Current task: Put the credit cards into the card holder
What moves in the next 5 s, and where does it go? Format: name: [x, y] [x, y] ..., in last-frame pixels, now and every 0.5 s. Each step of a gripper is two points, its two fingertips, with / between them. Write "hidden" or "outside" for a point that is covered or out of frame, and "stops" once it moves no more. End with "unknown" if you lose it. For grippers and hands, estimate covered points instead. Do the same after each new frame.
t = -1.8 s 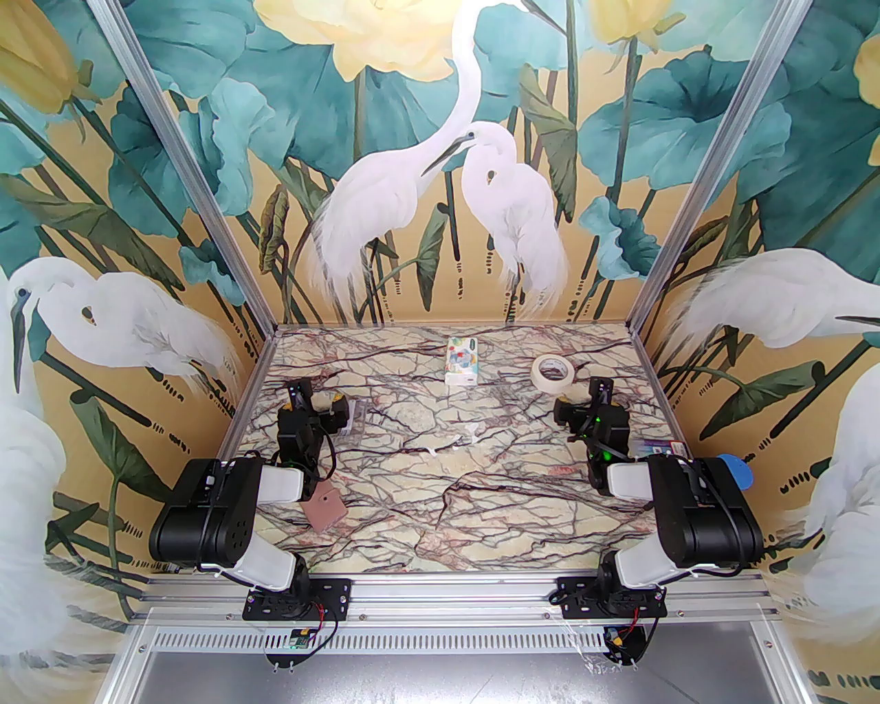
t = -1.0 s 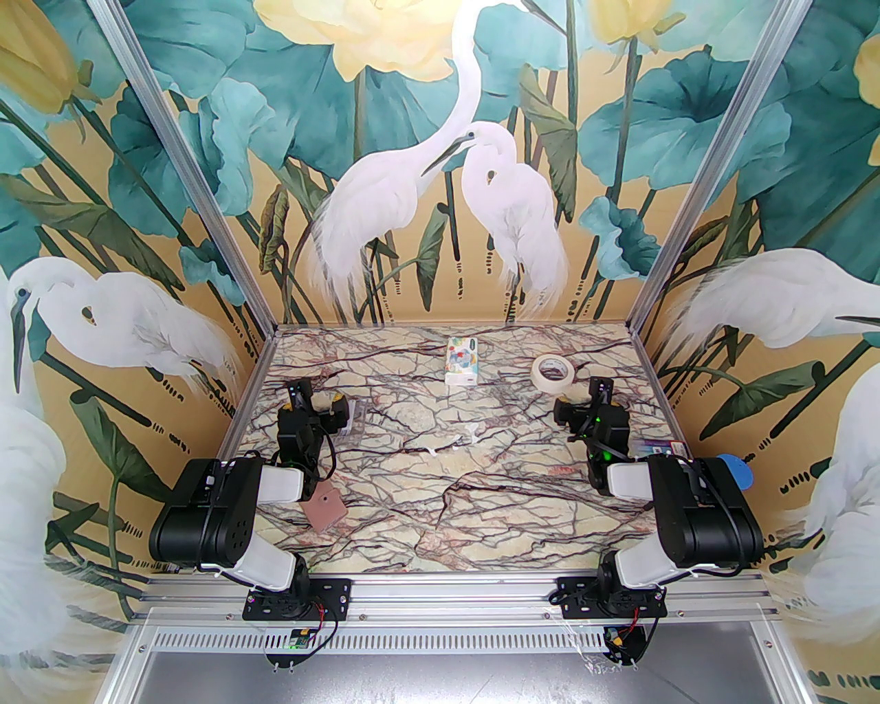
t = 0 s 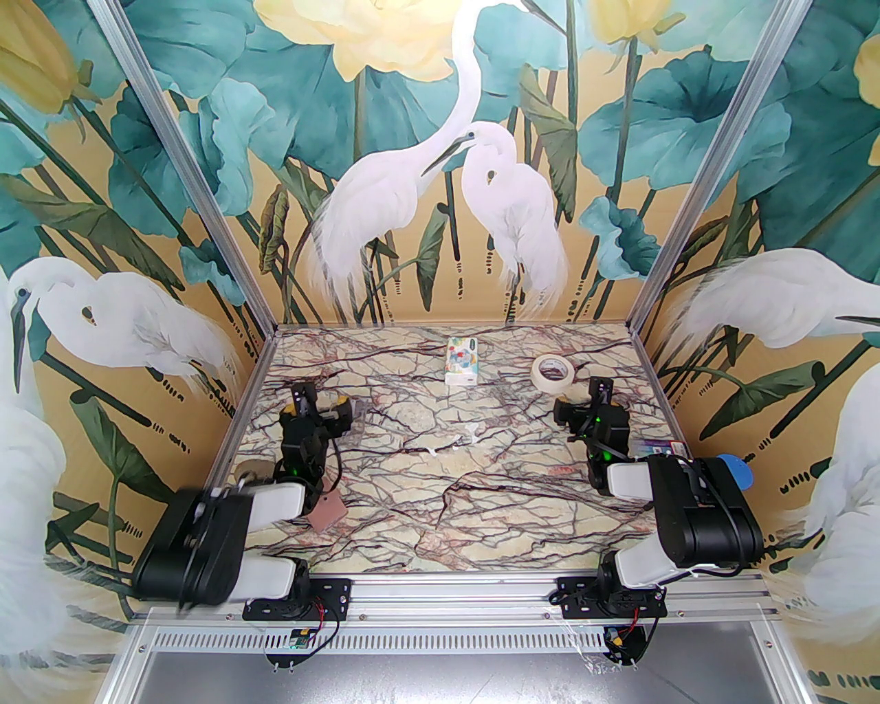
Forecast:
clear plastic stand with cards: [346, 419] [346, 419] [346, 419] [346, 419] [346, 419] [346, 419] [346, 419] [349, 424] [389, 429] [462, 438] [516, 435]
left gripper: [285, 411]/[344, 400] [320, 373]/[344, 384] [314, 408]/[332, 427] [307, 426]/[324, 445] stops
right gripper: [560, 401]/[622, 408] [576, 369]/[577, 387] [532, 370]/[523, 389] [430, 379]/[421, 399] [371, 389]/[363, 410] [364, 389]/[357, 410] [364, 400]/[360, 412] [364, 406]/[362, 415] [401, 409]/[399, 418] [480, 417]/[478, 427] [539, 417]/[538, 427]

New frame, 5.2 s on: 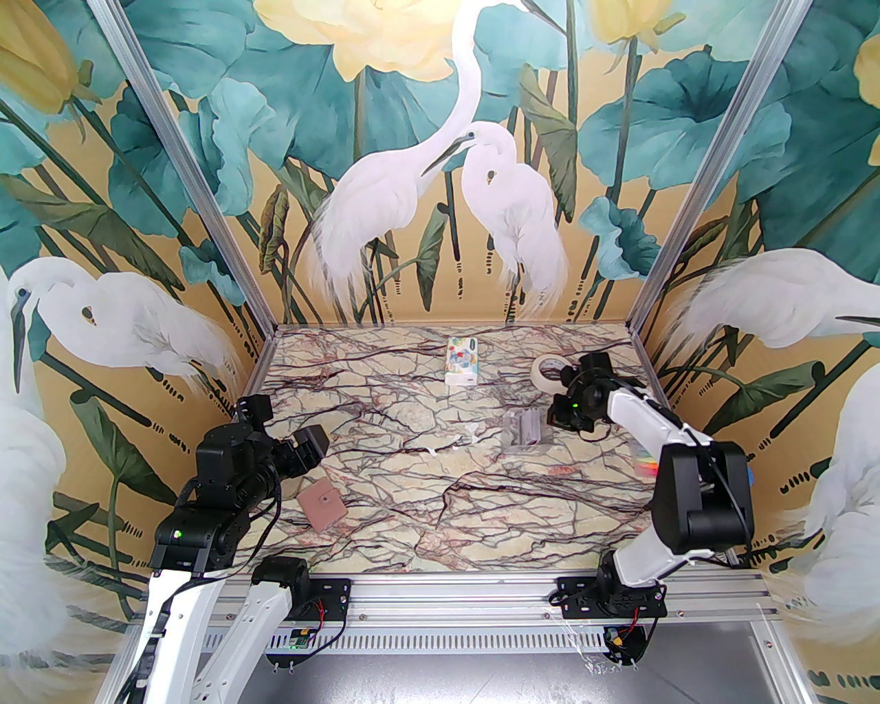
pink card holder wallet: [322, 505] [322, 505] [322, 505] [322, 505] [322, 505] [324, 504] [327, 503] [339, 501] [393, 494] [447, 488] [460, 487]
left gripper: [312, 426]/[329, 445] [313, 426]/[329, 445] [315, 425]/[332, 444] [320, 422]/[336, 441] [331, 408]/[345, 424] [330, 435]/[333, 458] [328, 461]/[321, 492] [338, 481]/[323, 517] [390, 475]/[384, 502] [442, 469]/[446, 487] [453, 468]/[459, 484]
right gripper: [550, 414]/[549, 424] [556, 405]/[555, 415] [554, 405]/[552, 417] [552, 388]/[547, 408] [549, 384]/[543, 404] [552, 388]/[547, 408] [556, 392]/[550, 412] [558, 396]/[553, 415] [558, 396]/[553, 415] [558, 396]/[553, 415] [551, 406]/[545, 425]

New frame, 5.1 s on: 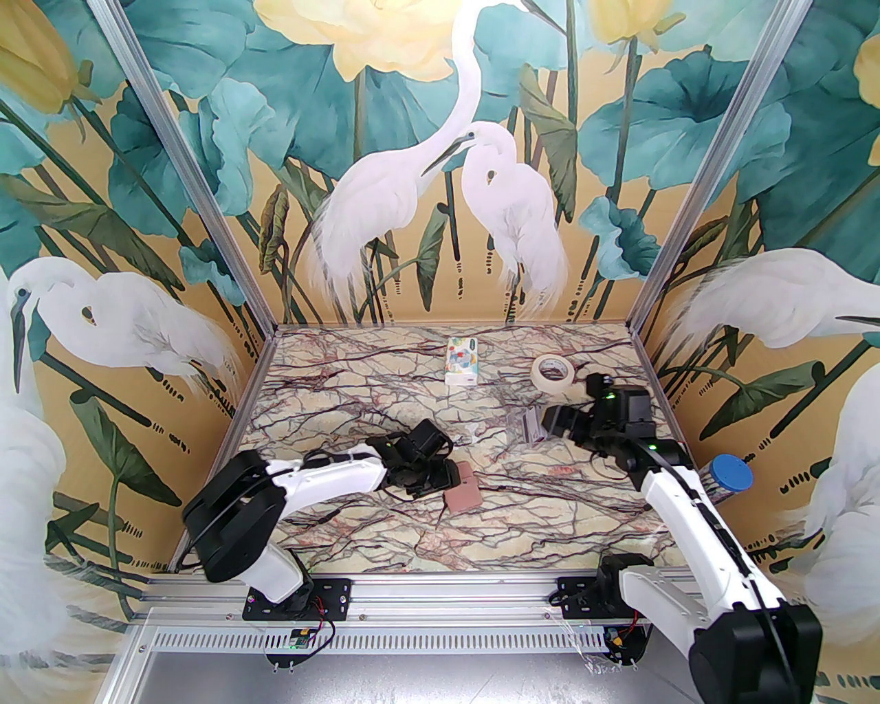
right gripper: [549, 408]/[543, 428] [499, 452]/[496, 473] [477, 471]/[475, 490] [471, 477]/[469, 497] [461, 482]/[460, 501] [463, 467]/[461, 486] [460, 464]/[459, 483] [456, 464]/[455, 483] [453, 466]/[452, 483] stops

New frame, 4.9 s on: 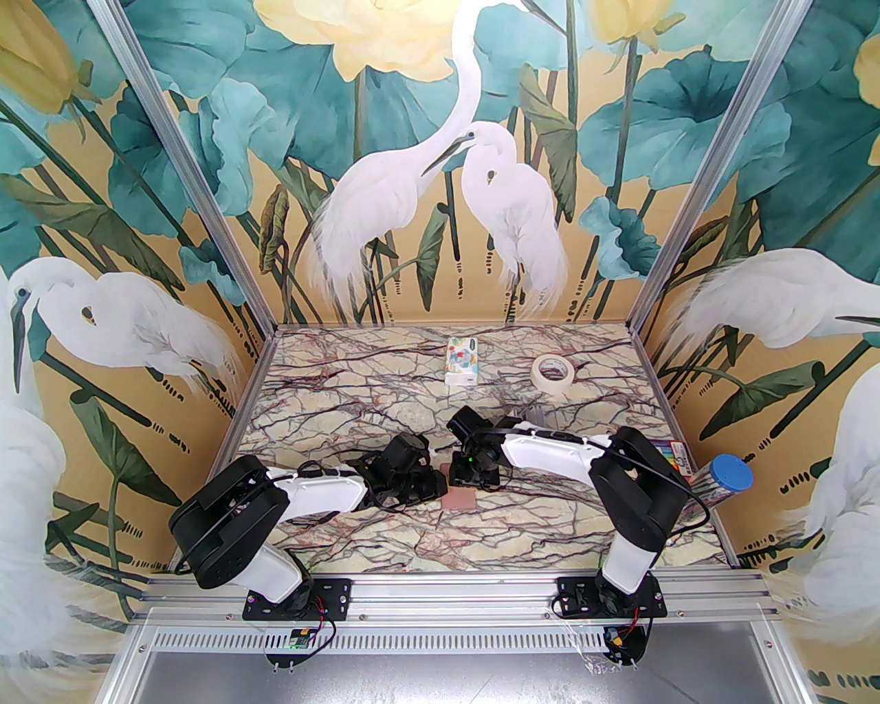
pink card holder wallet: [458, 485] [458, 485] [458, 485] [458, 485] [458, 485] [457, 483] [438, 486] [432, 489] [434, 489] [438, 489] [443, 489]
left gripper: [443, 473]/[447, 491] [443, 473]/[447, 491] [443, 473]/[447, 491] [443, 473]/[447, 491] [440, 471]/[445, 489] [427, 459]/[433, 477] [409, 458]/[415, 475] stops
right gripper: [451, 470]/[450, 484] [452, 471]/[452, 484] [452, 472]/[452, 484] [455, 471]/[457, 483] [463, 468]/[463, 480] [469, 463]/[468, 477] [459, 460]/[459, 476] [453, 460]/[453, 475] [451, 460]/[451, 475] [441, 457]/[441, 473] [433, 462]/[434, 476]

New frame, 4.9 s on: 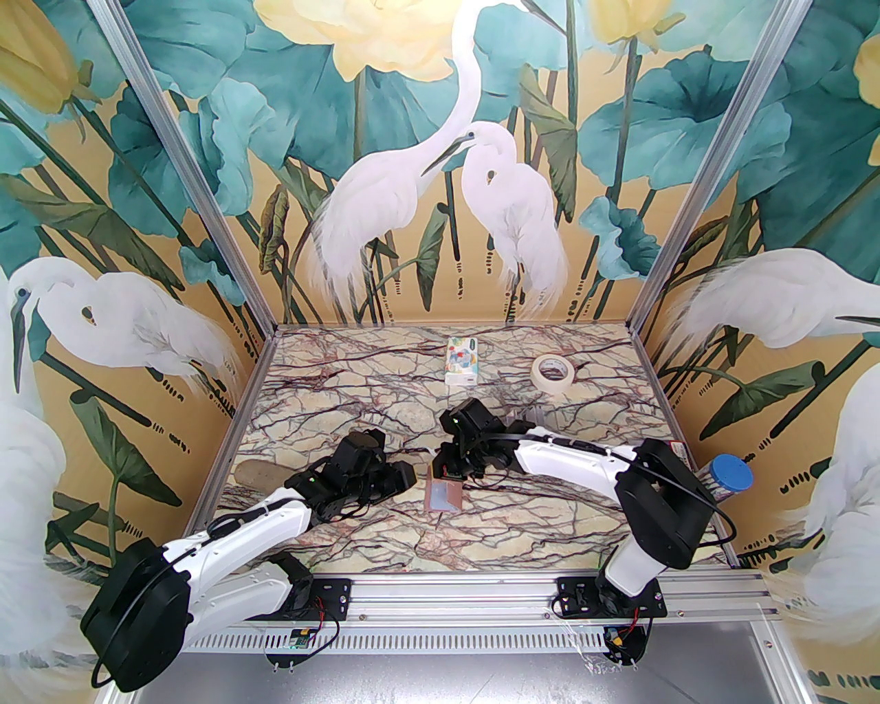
left gripper: [410, 463]/[415, 481] [408, 466]/[414, 484] [417, 468]/[422, 485] [437, 468]/[442, 483] [445, 468]/[449, 483] [443, 468]/[447, 483] [442, 469]/[446, 484] [440, 469]/[444, 484] [436, 469]/[440, 485] [430, 472]/[435, 487] [420, 476]/[424, 492]
right gripper: [433, 463]/[435, 477] [430, 456]/[432, 470] [455, 461]/[455, 474] [463, 457]/[464, 472] [463, 456]/[464, 472] [457, 458]/[457, 474] [451, 460]/[451, 475] [463, 462]/[463, 477] [441, 455]/[443, 476] [452, 462]/[452, 477] [451, 456]/[452, 473]

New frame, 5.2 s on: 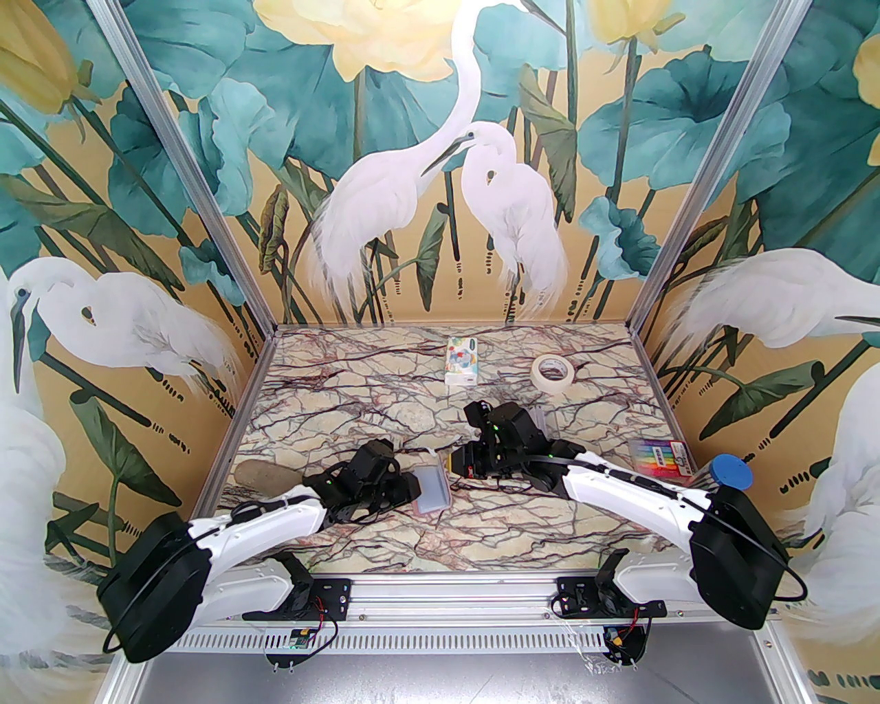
right gripper: [451, 454]/[452, 472] [455, 456]/[456, 474] [460, 458]/[460, 477] [463, 459]/[463, 480] [462, 469]/[463, 488] [463, 463]/[463, 481] [454, 463]/[454, 481] [452, 463]/[452, 481] [457, 463]/[457, 481] [466, 473]/[466, 489] [472, 474]/[470, 489]

